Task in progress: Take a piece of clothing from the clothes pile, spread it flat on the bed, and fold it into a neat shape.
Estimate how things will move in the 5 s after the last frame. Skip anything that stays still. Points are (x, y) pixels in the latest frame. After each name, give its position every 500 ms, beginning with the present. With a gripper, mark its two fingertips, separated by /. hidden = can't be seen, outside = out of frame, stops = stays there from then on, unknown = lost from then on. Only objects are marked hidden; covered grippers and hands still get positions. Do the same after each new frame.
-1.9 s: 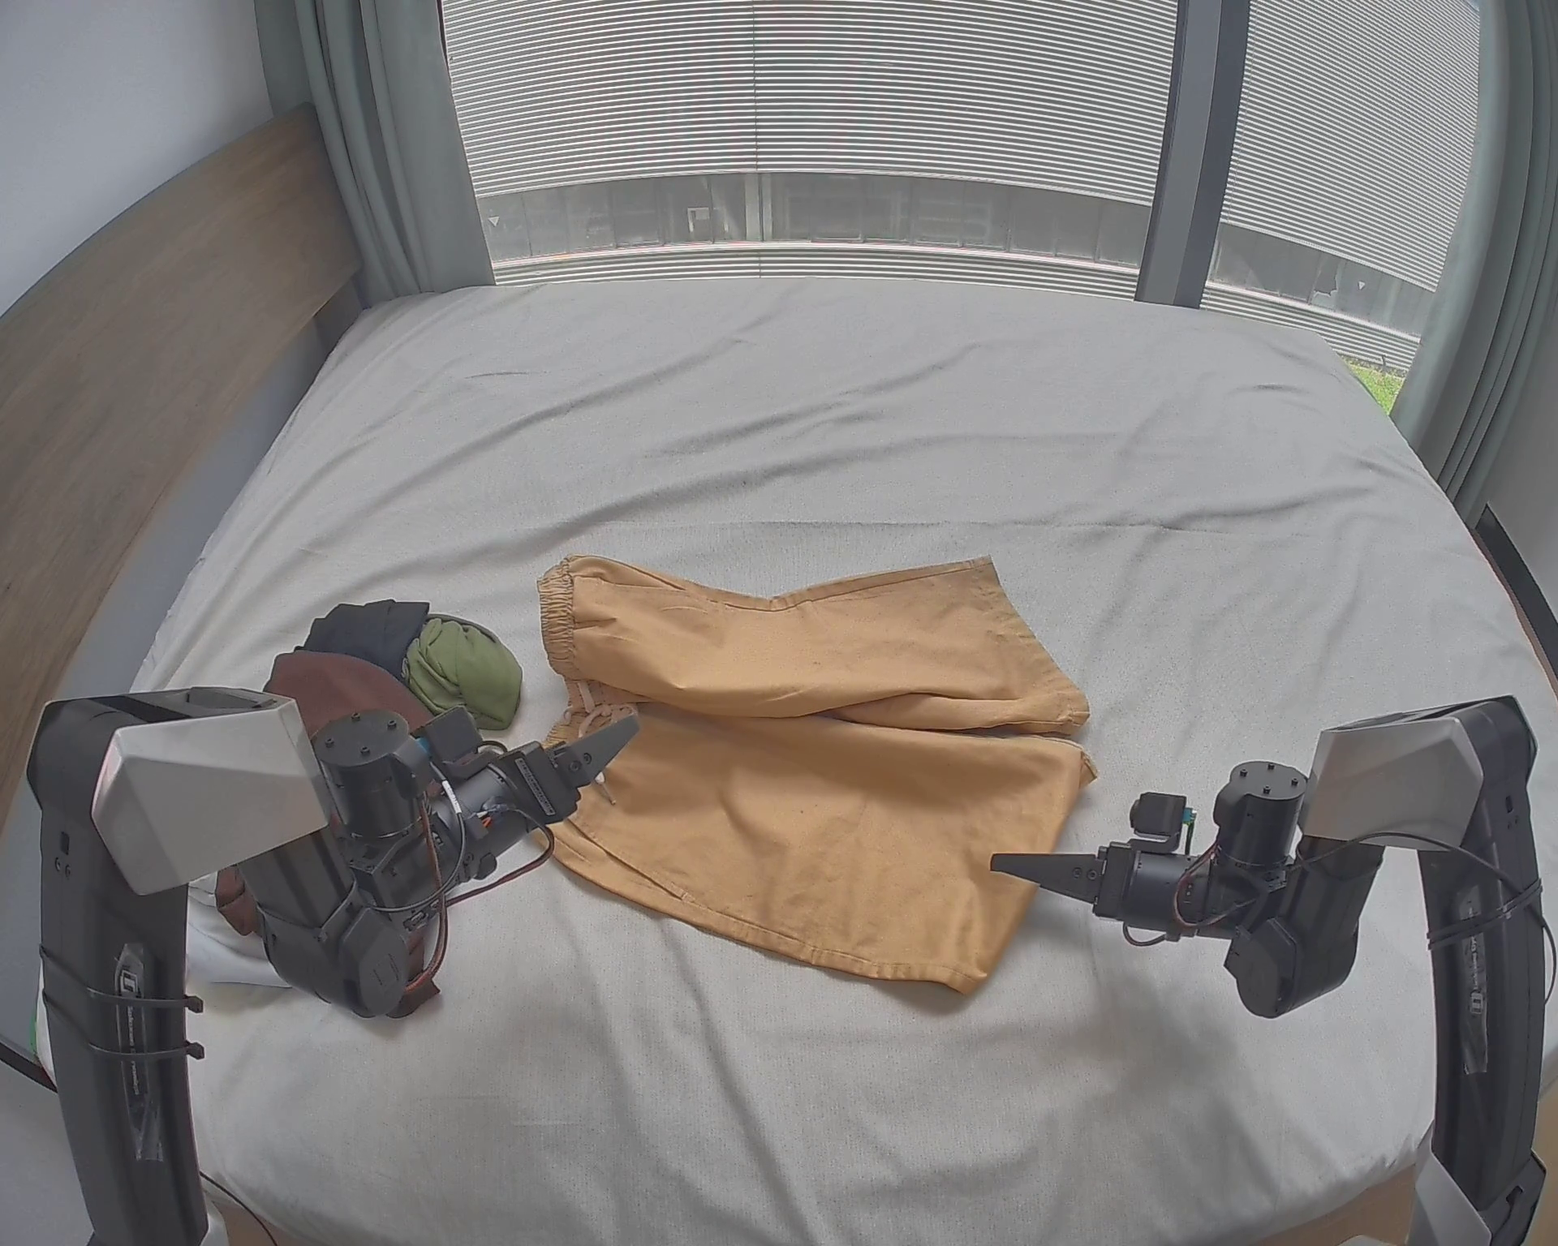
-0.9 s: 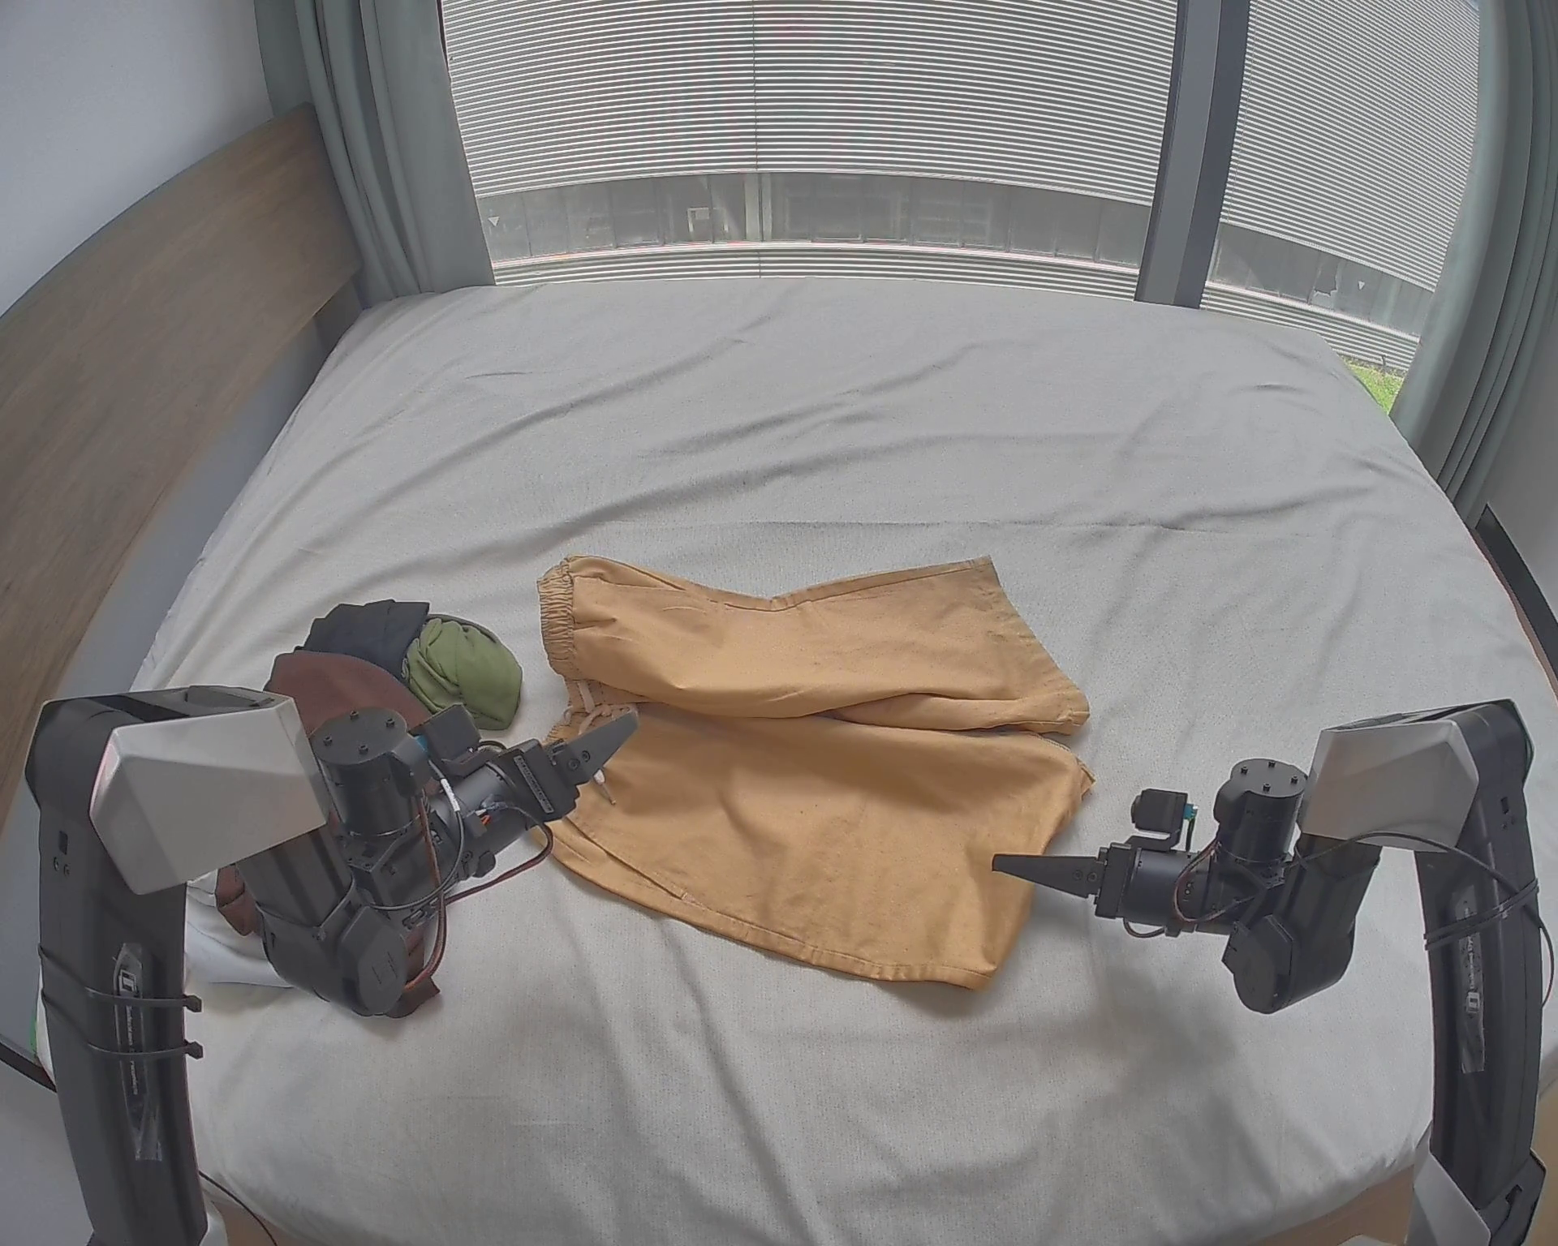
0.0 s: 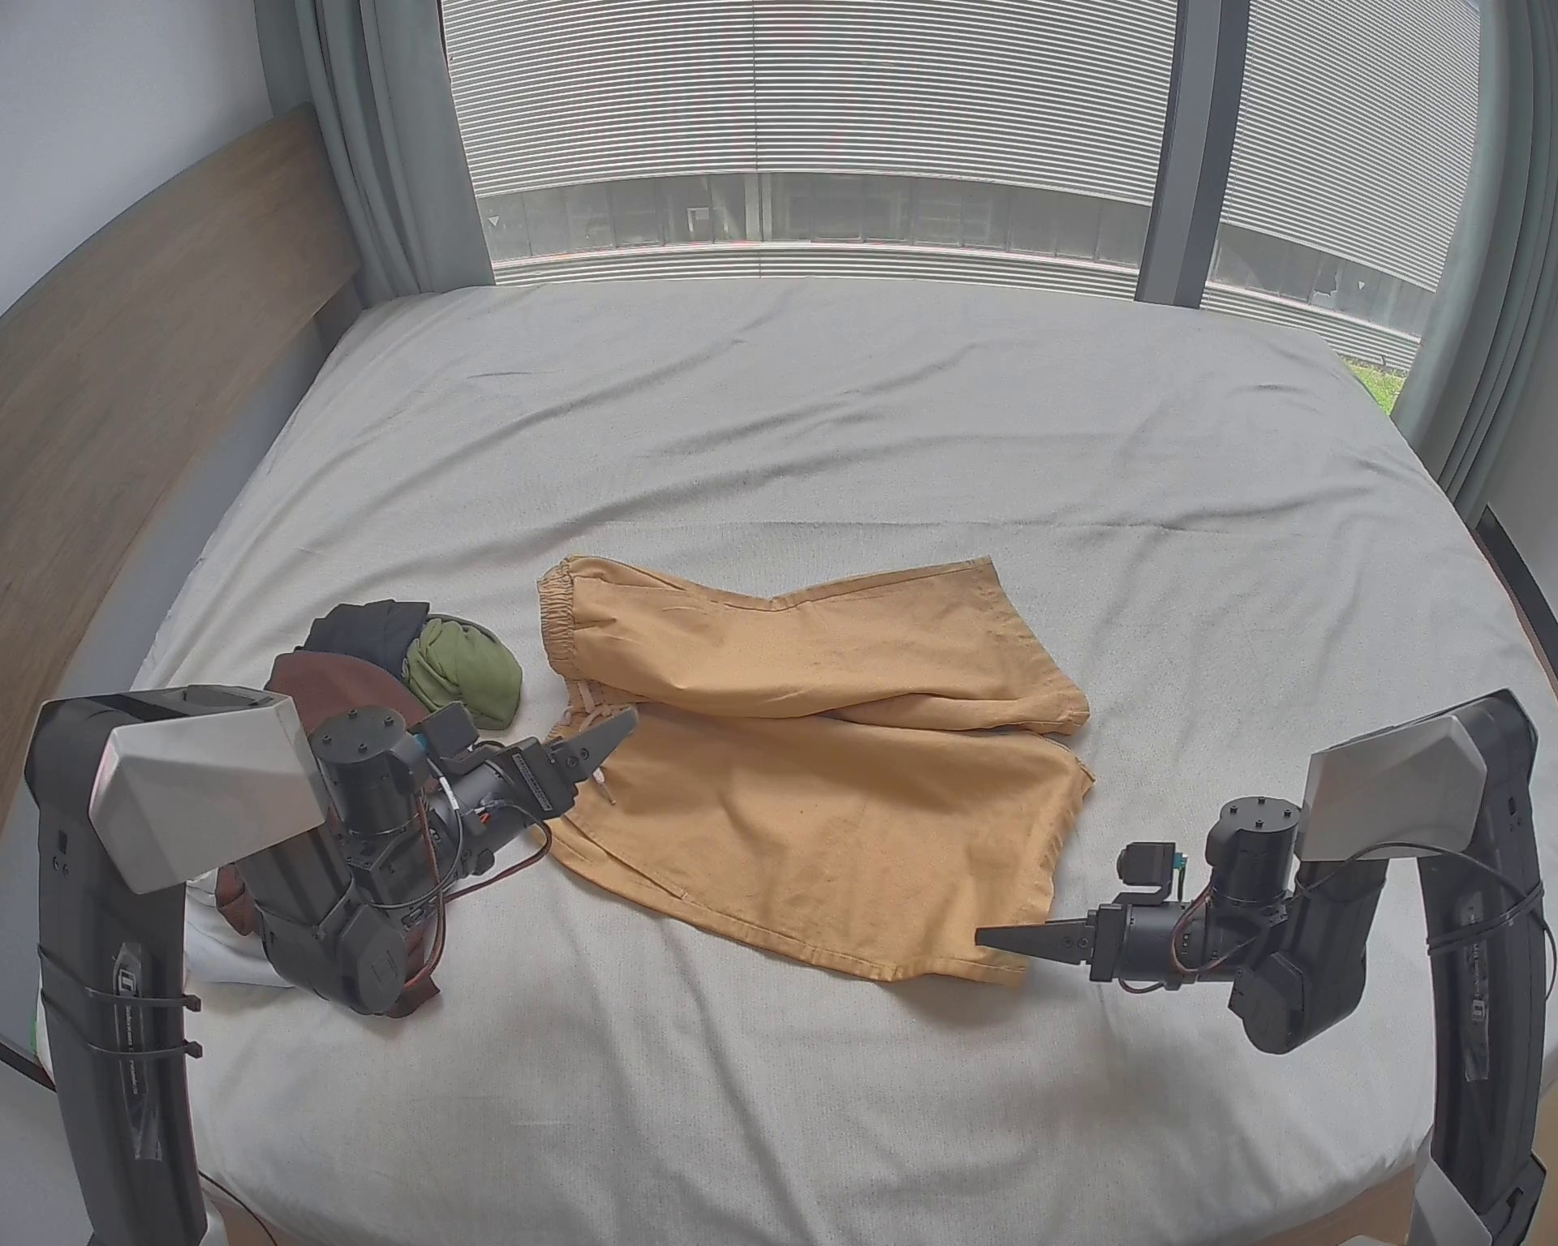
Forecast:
robot's left gripper: (561, 739)/(629, 716) (555, 745)/(622, 720) (521, 772)/(585, 741) (487, 792)/(550, 757) (496, 802)/(557, 769) (526, 785)/(531, 783) (529, 782)/(534, 779) (532, 782)/(536, 779) (532, 780)/(536, 778) (531, 782)/(536, 780) (534, 834)/(539, 832)
robot's right gripper: (978, 930)/(1001, 924) (1069, 923)/(1091, 910) (1084, 911)/(1107, 898) (1082, 911)/(1106, 899) (1082, 911)/(1106, 899) (1069, 941)/(1098, 924) (1030, 977)/(1070, 960) (990, 992)/(1037, 972) (978, 998)/(1025, 979) (1002, 988)/(1005, 987) (1037, 980)/(1040, 979)

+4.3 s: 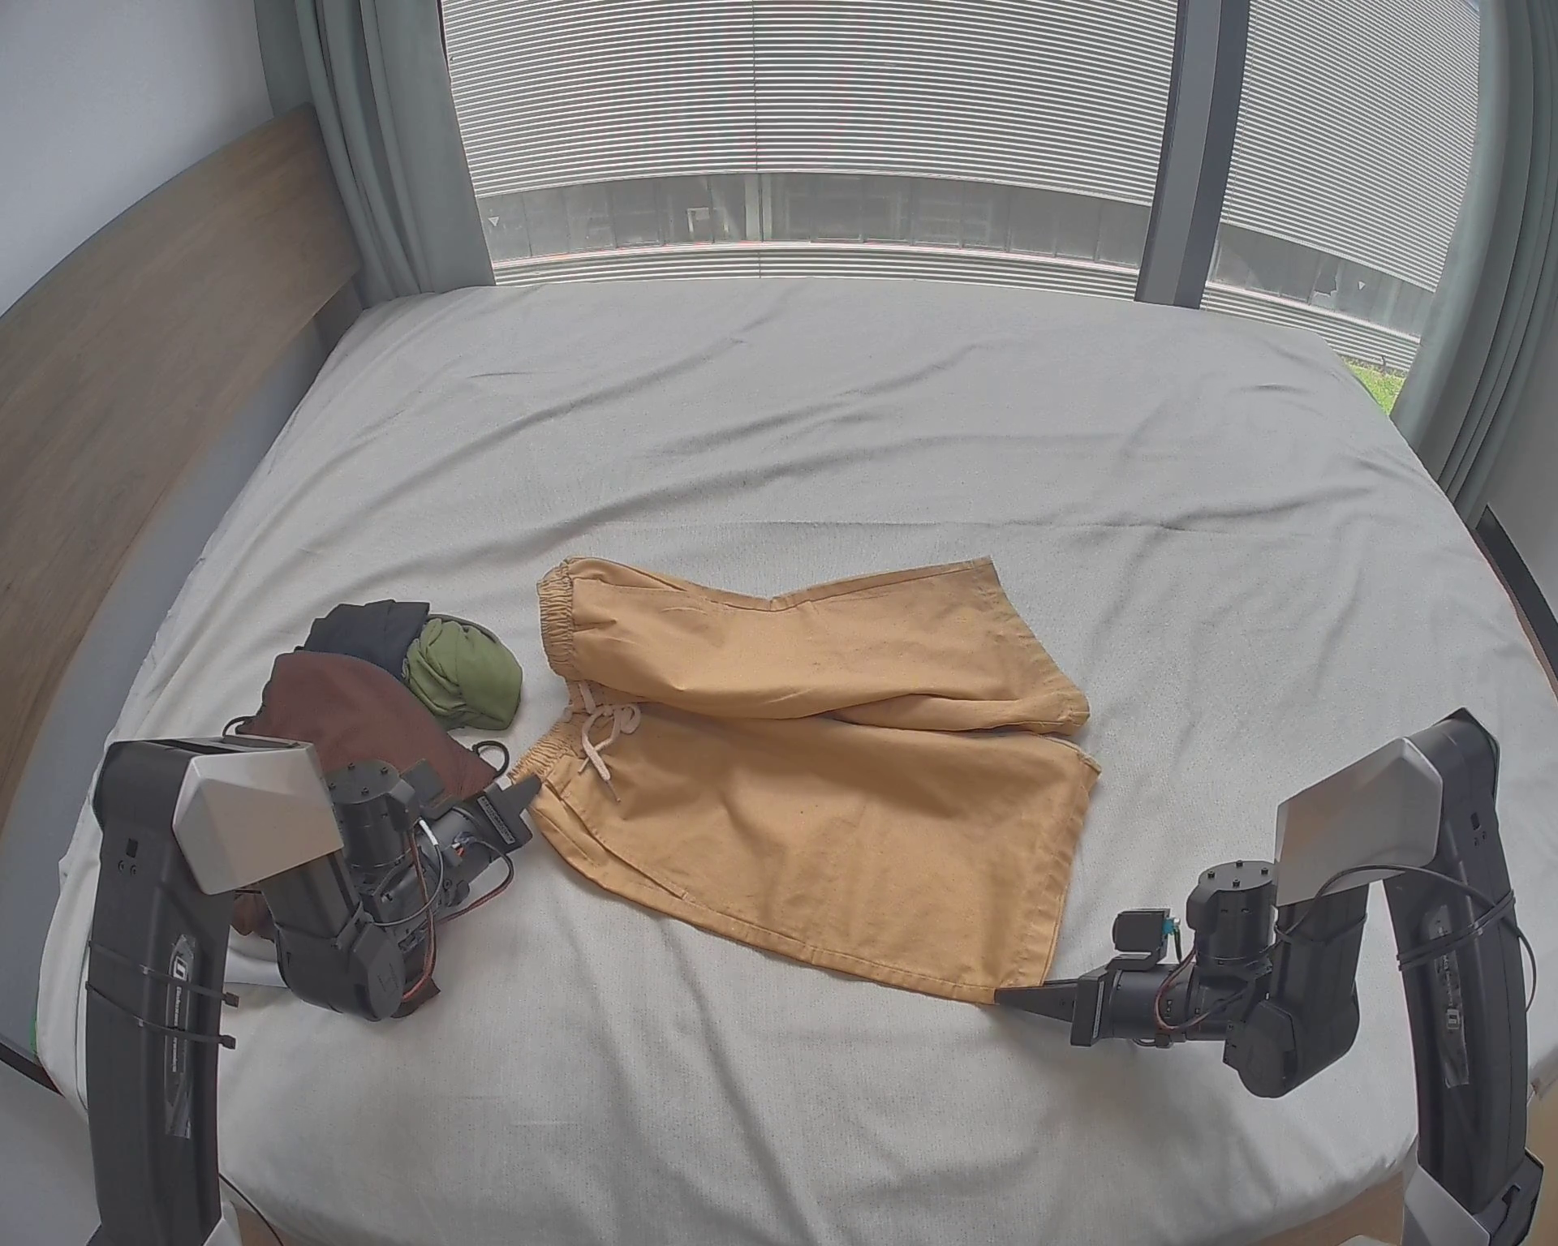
tan drawstring shorts: (823, 769) (824, 783) (825, 797) (826, 811) (828, 824) (831, 828) (833, 832) (833, 840) stops
robot's left gripper: (531, 781)/(536, 778) (535, 804)/(539, 802) (517, 870)/(522, 868) (503, 923)/(508, 921) (507, 966)/(513, 965) (511, 980)/(517, 979) (512, 982)/(518, 982) (514, 992)/(521, 991) (476, 967)/(554, 955) (475, 925)/(552, 908) (481, 926)/(558, 909)
robot's right gripper: (998, 990)/(1009, 986) (1018, 987)/(1020, 986) (1058, 985)/(1060, 985) (1080, 1003)/(1083, 1003) (1090, 1021)/(1093, 1020) (1098, 1021)/(1100, 1020) (1099, 1027)/(1102, 1026) (1103, 1030)/(1106, 1029) (1099, 965)/(1147, 952) (1108, 769)/(1146, 785) (1104, 737)/(1142, 753)

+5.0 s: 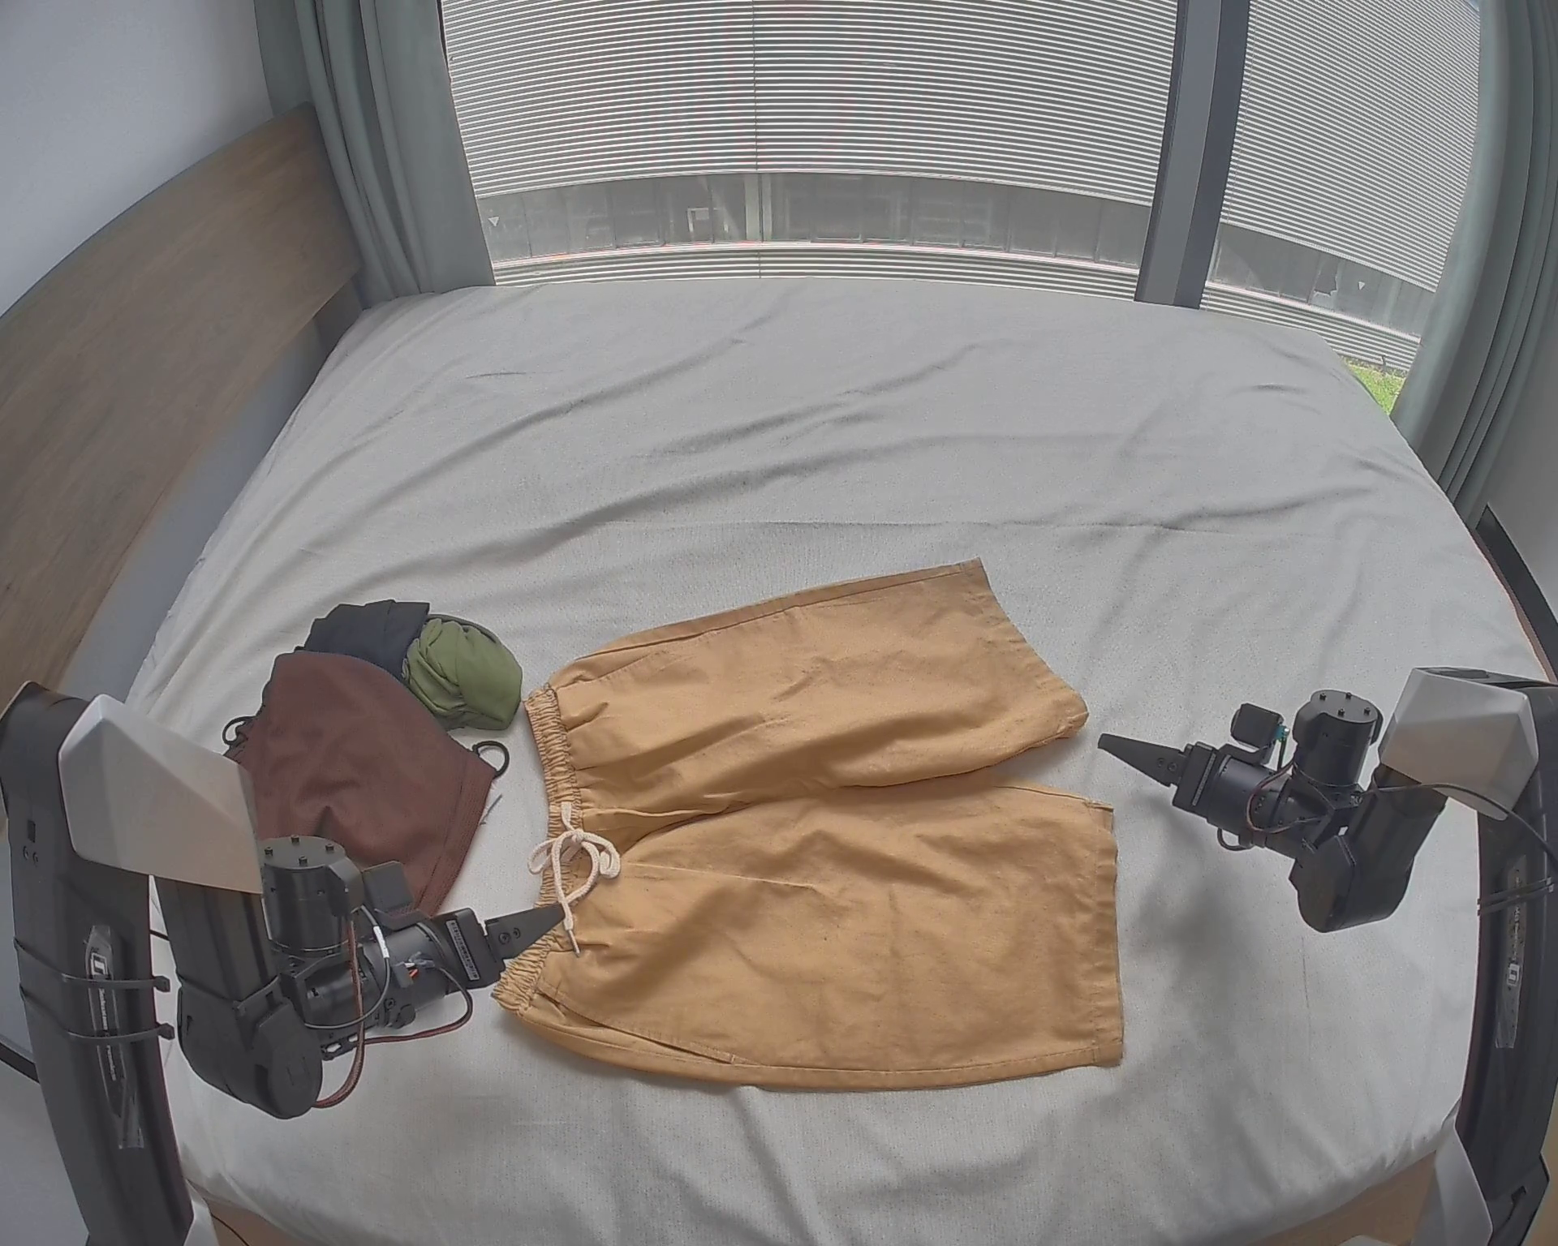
robot's right gripper: (1104, 737)/(1142, 753) (1060, 709)/(1099, 721) (1047, 706)/(1086, 716) (1041, 702)/(1080, 712) (1069, 708)/(1071, 709) (1090, 726)/(1092, 727) (1103, 732)/(1105, 732) (1062, 707)/(1104, 718) (1033, 705)/(1071, 714) (1060, 719)/(1063, 719) (1096, 744)/(1098, 745)

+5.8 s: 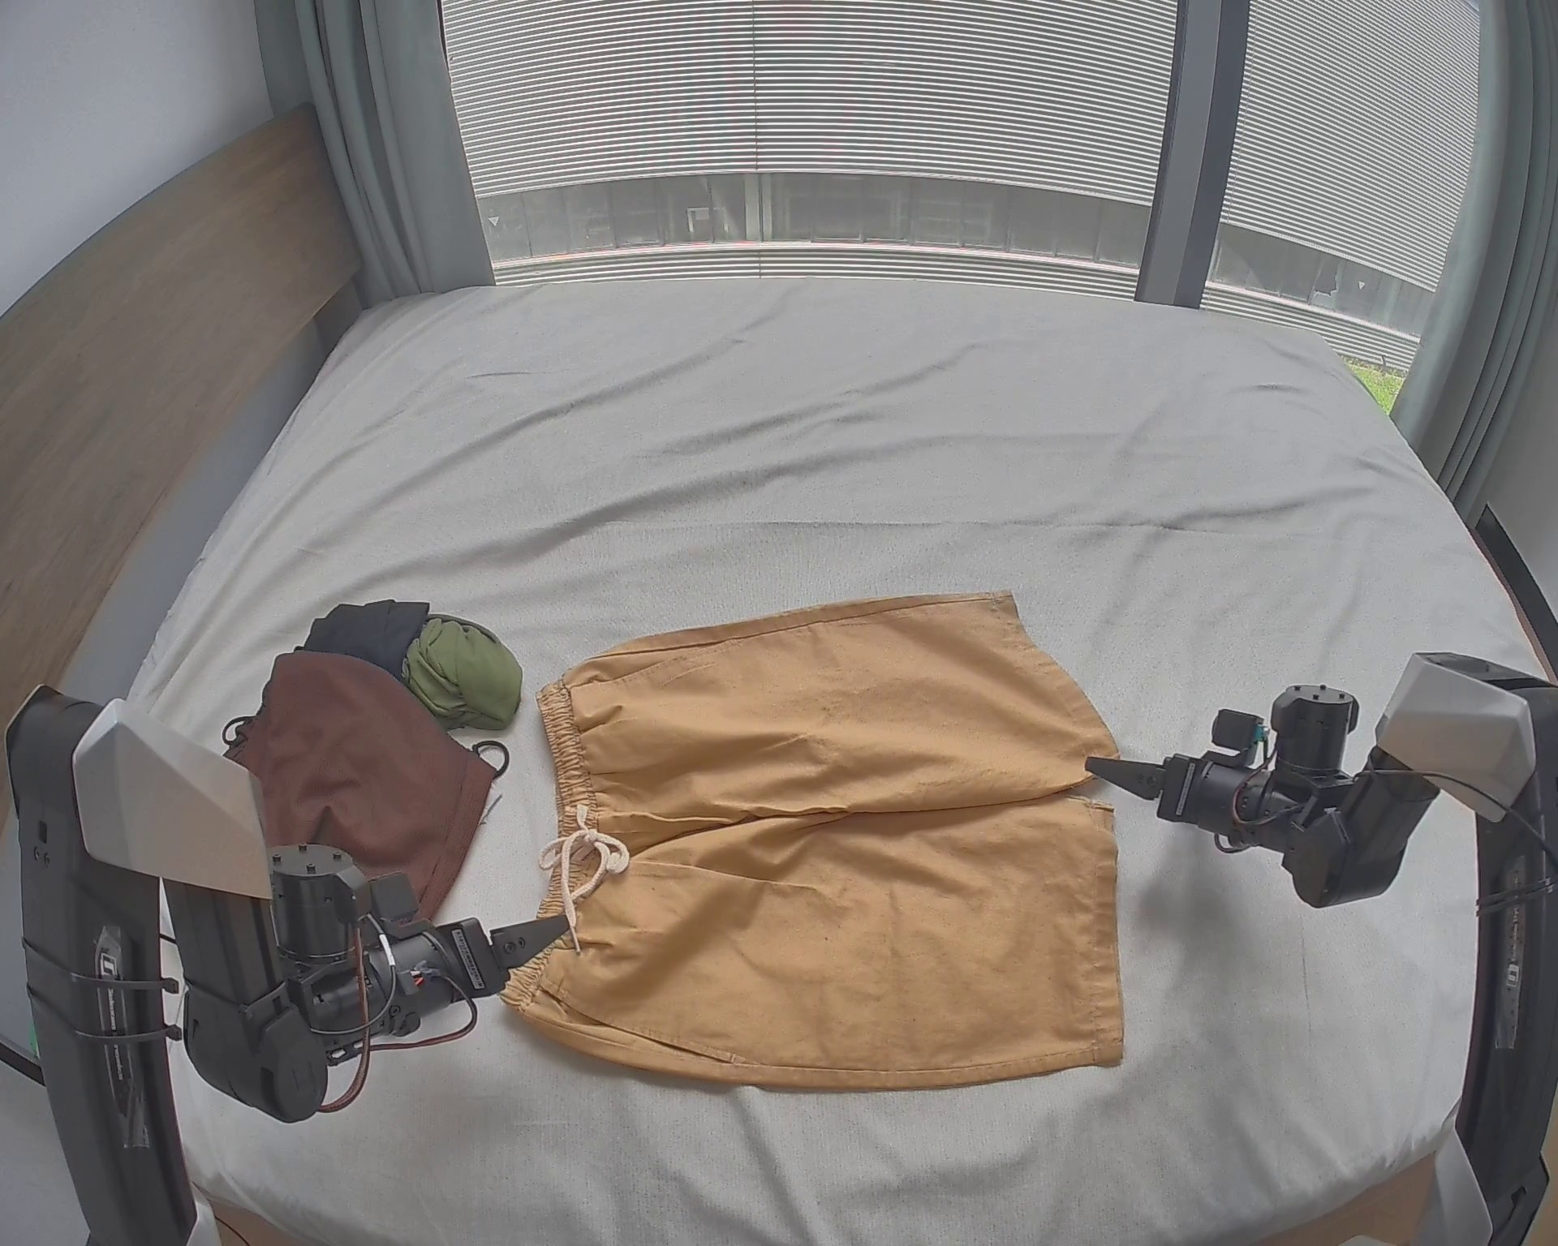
robot's left gripper: (487, 937)/(564, 920) (491, 949)/(563, 927) (499, 984)/(572, 960) (508, 988)/(558, 972) (527, 979)/(533, 977) (530, 980)/(536, 978) (531, 980)/(537, 978) (531, 980)/(537, 978) (531, 980)/(537, 978) (531, 981)/(537, 979) (536, 1009)/(542, 1008)
robot's right gripper: (1090, 759)/(1138, 766) (1141, 779)/(1190, 783) (1144, 795)/(1192, 799) (1143, 802)/(1191, 806) (1139, 851)/(1190, 849) (1093, 997)/(1148, 990) (1076, 1032)/(1132, 1021) (1060, 1045)/(1119, 1031) (1059, 1039)/(1112, 1028) (1086, 1033)/(1089, 1032) (1097, 1030)/(1101, 1029)

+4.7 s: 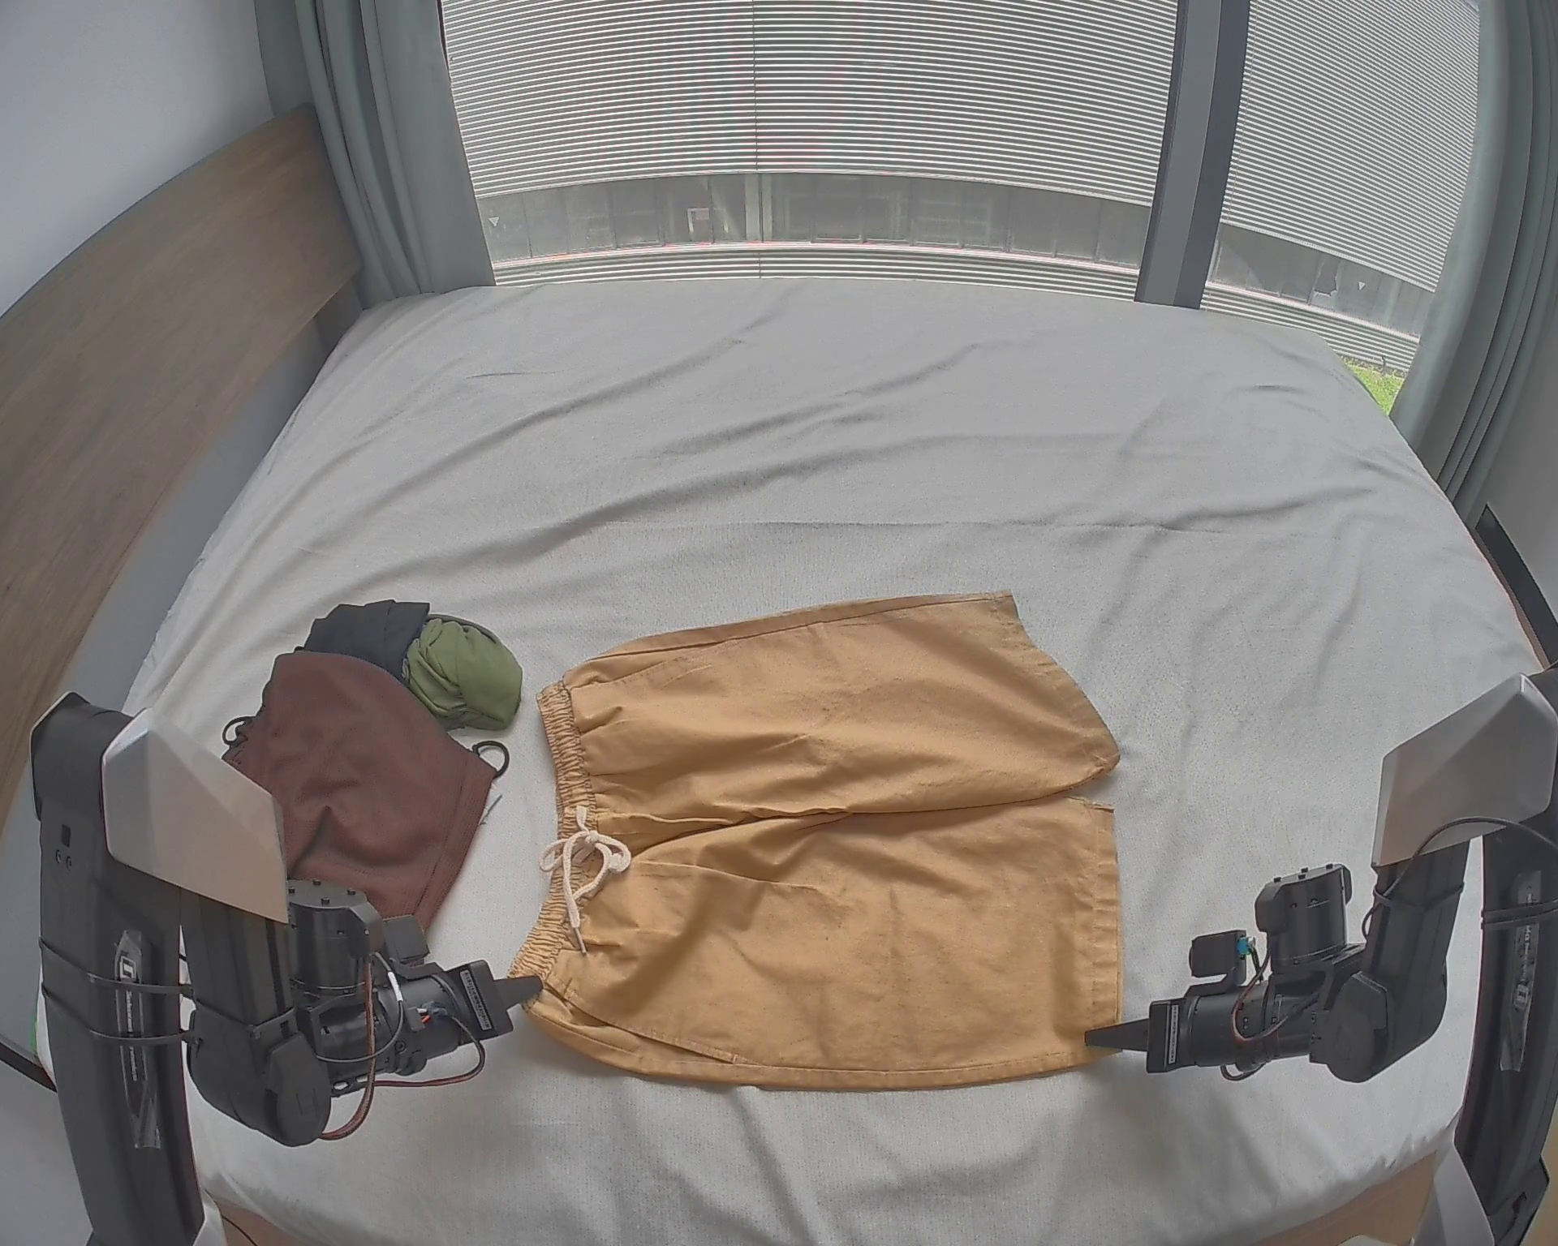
tan drawstring shorts: (840, 852) (841, 864) (842, 865) (840, 849) (838, 833) (839, 810) (842, 786) (841, 769) (840, 754) (843, 747) (845, 740)
robot's left gripper: (532, 984)/(538, 983) (533, 1023)/(539, 1022) (529, 1048)/(536, 1048) (544, 989)/(550, 988) (549, 951)/(555, 950) (539, 893)/(544, 891) (546, 859)/(552, 856) (543, 836)/(548, 833) (534, 810)/(539, 806) (536, 806)/(541, 802) (534, 787)/(539, 782)
robot's right gripper: (1089, 1033)/(1092, 1032) (1102, 1032)/(1105, 1032) (1119, 1049)/(1122, 1049) (1123, 985)/(1126, 984) (1133, 913)/(1136, 912) (1149, 826)/(1152, 826) (1147, 769)/(1150, 769) (1147, 725)/(1150, 725) (1152, 663)/(1155, 664) (1157, 625)/(1160, 627) (1146, 590)/(1149, 592)

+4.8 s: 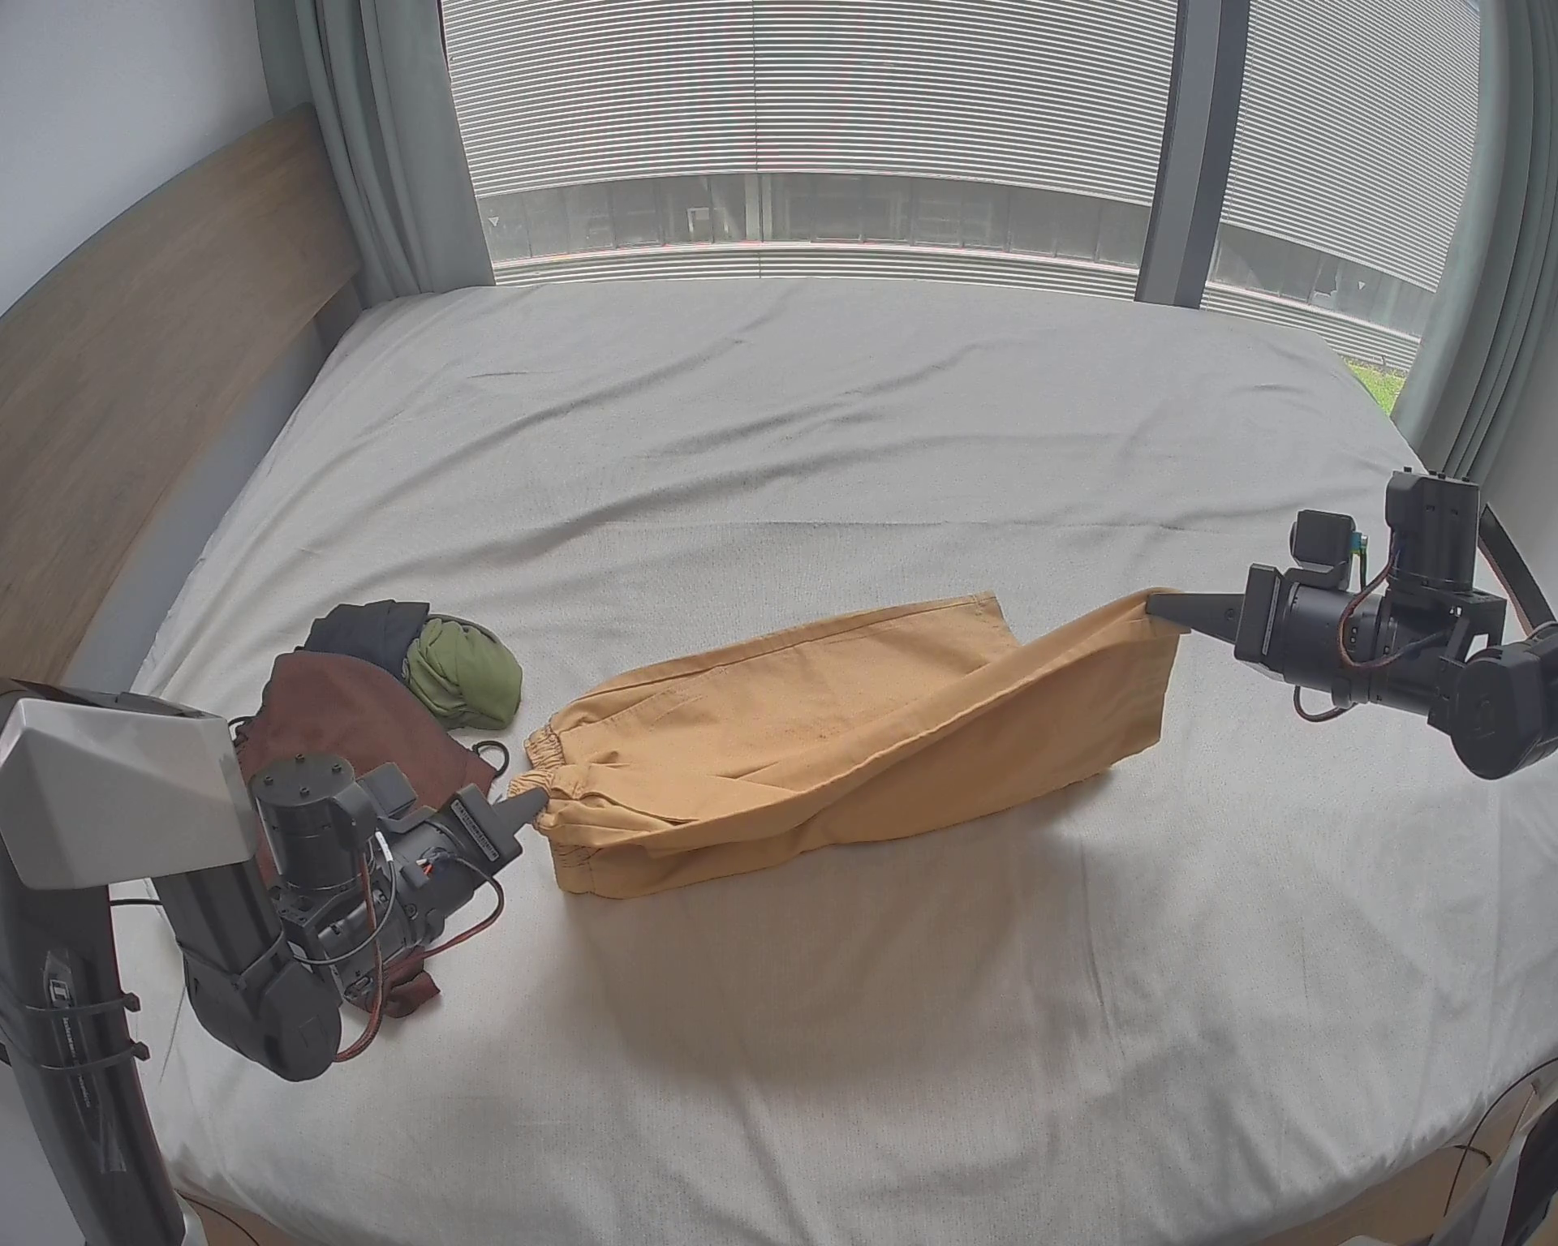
robot's left gripper: (537, 798)/(542, 793) (531, 775)/(536, 771) (533, 757)/(537, 752) (533, 753)/(537, 748) (538, 743)/(543, 738) (539, 743)/(543, 738) (515, 752)/(547, 711) (462, 744)/(511, 676) (487, 754)/(544, 692) (502, 793)/(578, 758) (501, 805)/(583, 780)
robot's right gripper: (1154, 598)/(1156, 599) (1135, 593)/(1138, 595) (1116, 578)/(1119, 580) (1093, 555)/(1096, 557) (1077, 560)/(1080, 562) (1058, 565)/(1061, 567) (1038, 542)/(1062, 555) (1024, 533)/(1083, 567) (1074, 608)/(1129, 642) (1098, 681)/(1150, 708) (1070, 753)/(1124, 781)

